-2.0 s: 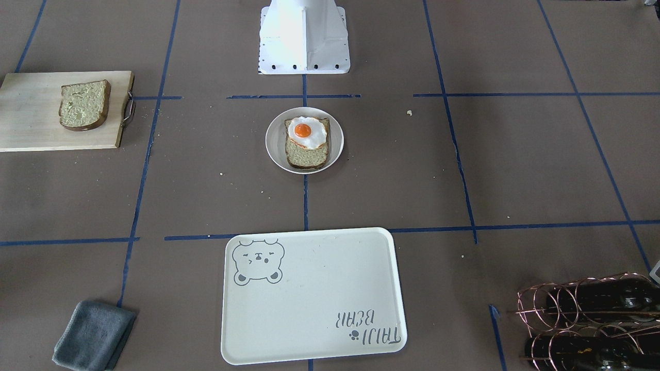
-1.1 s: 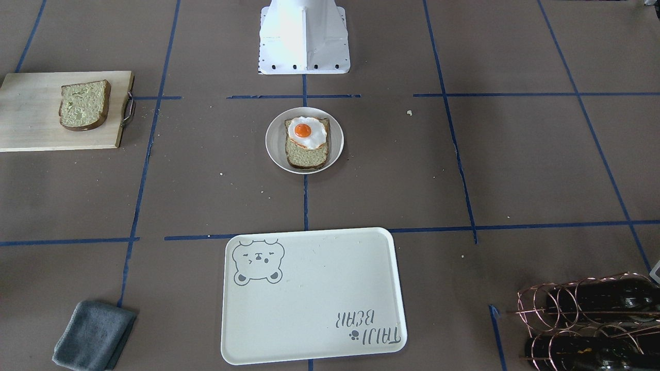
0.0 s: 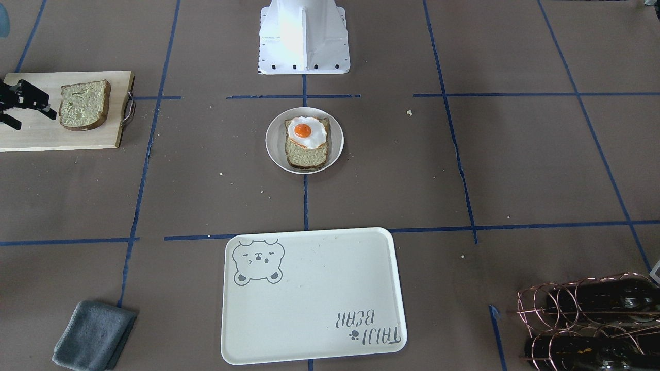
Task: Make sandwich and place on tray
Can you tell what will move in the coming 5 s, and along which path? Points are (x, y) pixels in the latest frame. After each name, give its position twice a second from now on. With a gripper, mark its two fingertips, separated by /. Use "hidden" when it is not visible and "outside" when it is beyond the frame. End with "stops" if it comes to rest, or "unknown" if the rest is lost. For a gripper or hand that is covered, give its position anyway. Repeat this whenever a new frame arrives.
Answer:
plain bread slice: (85, 104) (85, 104) (85, 104) (85, 104) (85, 104) (85, 104) (89, 104) (111, 103) (151, 109) (217, 121) (286, 134)
robot's right gripper: (54, 117)/(22, 126) (69, 105)/(42, 111) (71, 106)/(49, 109) (71, 108)/(51, 110) (72, 108)/(55, 110) (70, 109)/(63, 110) (71, 108)/(68, 109) (86, 99)/(83, 100) (132, 109)/(130, 110) (221, 133)/(218, 134) (279, 140)/(277, 140)

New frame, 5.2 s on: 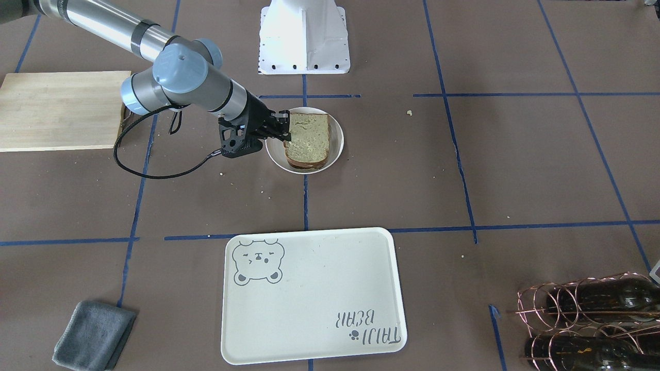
robot's left gripper: outside outside outside outside outside (631, 131)/(600, 114) (502, 126)/(475, 114) (400, 121)/(379, 116) (367, 132)/(348, 130) (356, 134)/(340, 132) (348, 134)/(338, 133)
robot's right gripper: (287, 139)/(285, 139) (291, 137)/(288, 138) (291, 135)/(289, 135) (289, 134)/(287, 135) (295, 131)/(276, 136) (256, 129)/(226, 134) (200, 135)/(169, 137) (169, 140)/(138, 141) (165, 143)/(134, 144) stops

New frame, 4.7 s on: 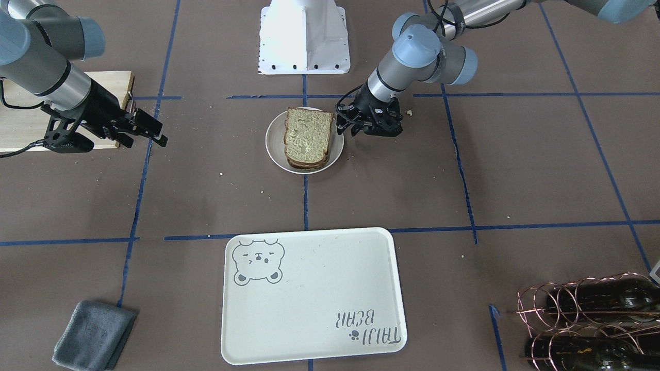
plain bread slice: (308, 136) (308, 136) (308, 136) (308, 136) (308, 136) (307, 161) (305, 192) (304, 223) (305, 253) (307, 283) (307, 289)
round white plate: (304, 140) (304, 140) (304, 140) (304, 140) (304, 140) (303, 165) (301, 196) (301, 227) (302, 257) (304, 287) (304, 293)
bread slice with egg: (307, 143) (307, 143) (307, 143) (307, 143) (307, 143) (306, 167) (304, 197) (303, 227) (304, 257) (305, 287) (305, 293)
robot's left gripper: (352, 134)/(337, 133) (345, 133)/(337, 132) (341, 133)/(334, 133) (340, 136)/(336, 135) (339, 136)/(335, 136) (336, 136)/(335, 136) (330, 152)/(329, 152) (326, 208)/(325, 209) (328, 250)/(327, 251) (326, 256)/(325, 257) (345, 236)/(335, 246)
robot's right gripper: (165, 143)/(133, 145) (165, 143)/(133, 144) (164, 143)/(133, 144) (164, 143)/(133, 144) (164, 144)/(133, 144) (164, 144)/(133, 144) (163, 143)/(132, 144) (146, 152)/(115, 152) (139, 158)/(108, 157) stops

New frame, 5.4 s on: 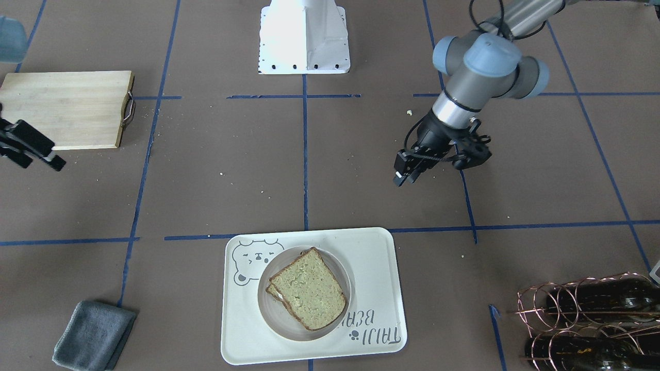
robot's left gripper: (408, 184)/(397, 187) (550, 154)/(530, 150) outside outside outside outside outside outside outside outside outside
robot's right gripper: (62, 167)/(31, 165) outside outside outside outside outside outside outside outside outside outside

